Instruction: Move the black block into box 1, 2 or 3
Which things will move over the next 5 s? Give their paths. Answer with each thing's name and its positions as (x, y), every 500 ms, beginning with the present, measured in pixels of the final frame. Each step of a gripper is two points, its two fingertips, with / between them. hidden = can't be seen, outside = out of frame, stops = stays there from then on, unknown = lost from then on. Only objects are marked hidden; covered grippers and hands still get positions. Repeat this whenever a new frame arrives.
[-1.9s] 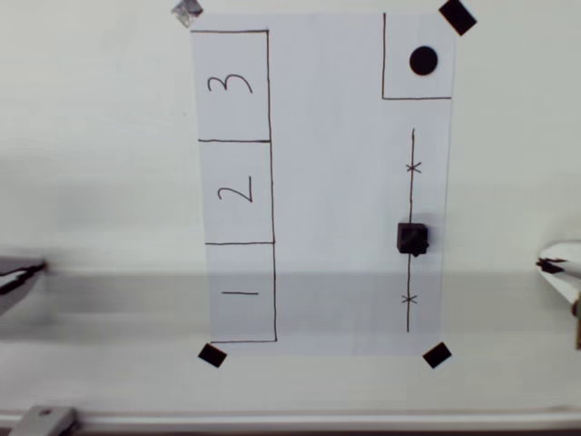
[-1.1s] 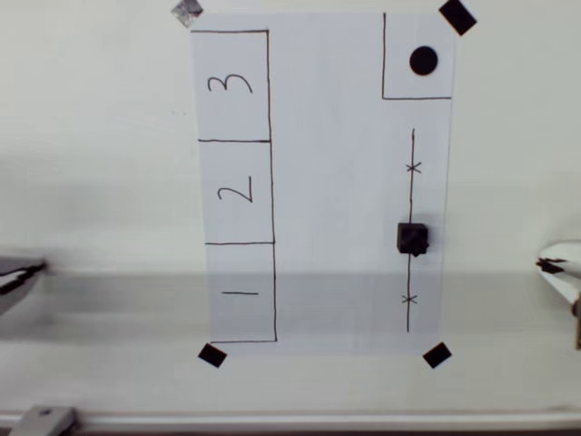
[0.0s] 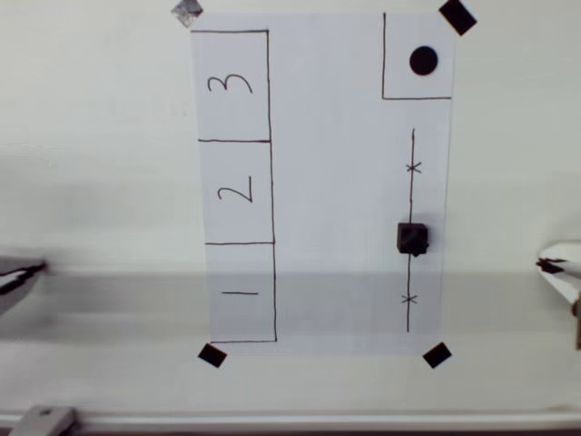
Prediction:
gripper: (544, 266)/(544, 266) (544, 266)/(544, 266) (544, 266)/(544, 266) (544, 270)/(544, 270) (552, 289)/(552, 279) (503, 319)/(501, 266) (460, 293)/(464, 235) (440, 268)/(441, 212) (430, 262)/(428, 208) (415, 262)/(412, 224) (414, 264)/(411, 229)

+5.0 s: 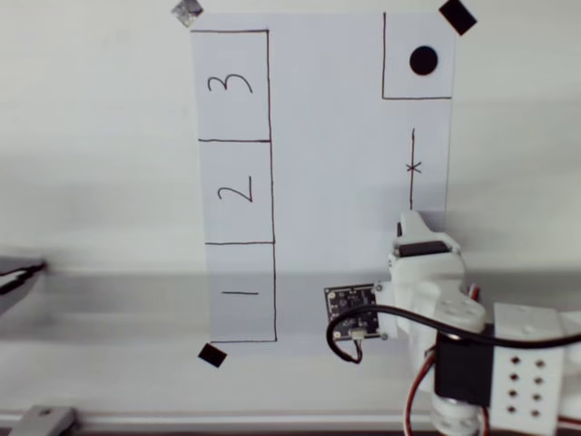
black block: (412, 239) (412, 239) (412, 240) (399, 248) (368, 262) (336, 276) (305, 285) (274, 288) (245, 299) (240, 300) (237, 296)
gripper: (414, 264)/(411, 229) (412, 263)/(409, 233) (412, 258)/(411, 240) (411, 263)/(410, 246) (372, 301)/(372, 283) (342, 299)/(342, 281) (302, 297)/(302, 278) (271, 295)/(271, 278) (249, 313)/(249, 296) (241, 315)/(240, 297) (239, 308)/(238, 290)

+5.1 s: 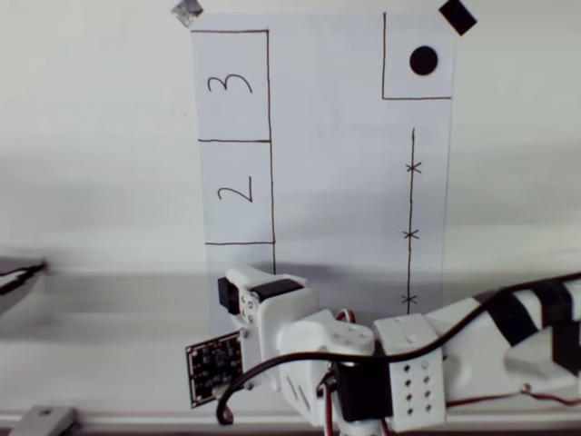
black block: (236, 294) (238, 304) (250, 299) (261, 294) stops
gripper: (239, 308)/(238, 290) (241, 319)/(239, 298) (246, 311)/(244, 283) (254, 319)/(252, 289) (241, 349)/(239, 319) (308, 368)/(308, 368) (423, 336)/(423, 336) (501, 292)/(501, 292) (518, 277)/(518, 277) (509, 268)/(509, 268) (526, 263)/(526, 263)

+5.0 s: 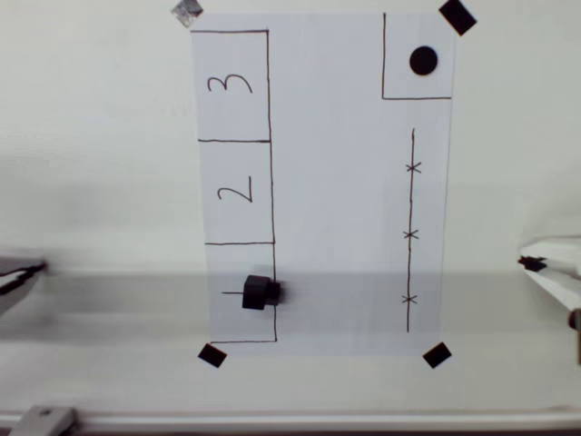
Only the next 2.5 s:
gripper: (526, 263)/(526, 263) (544, 260)/(544, 260) stops

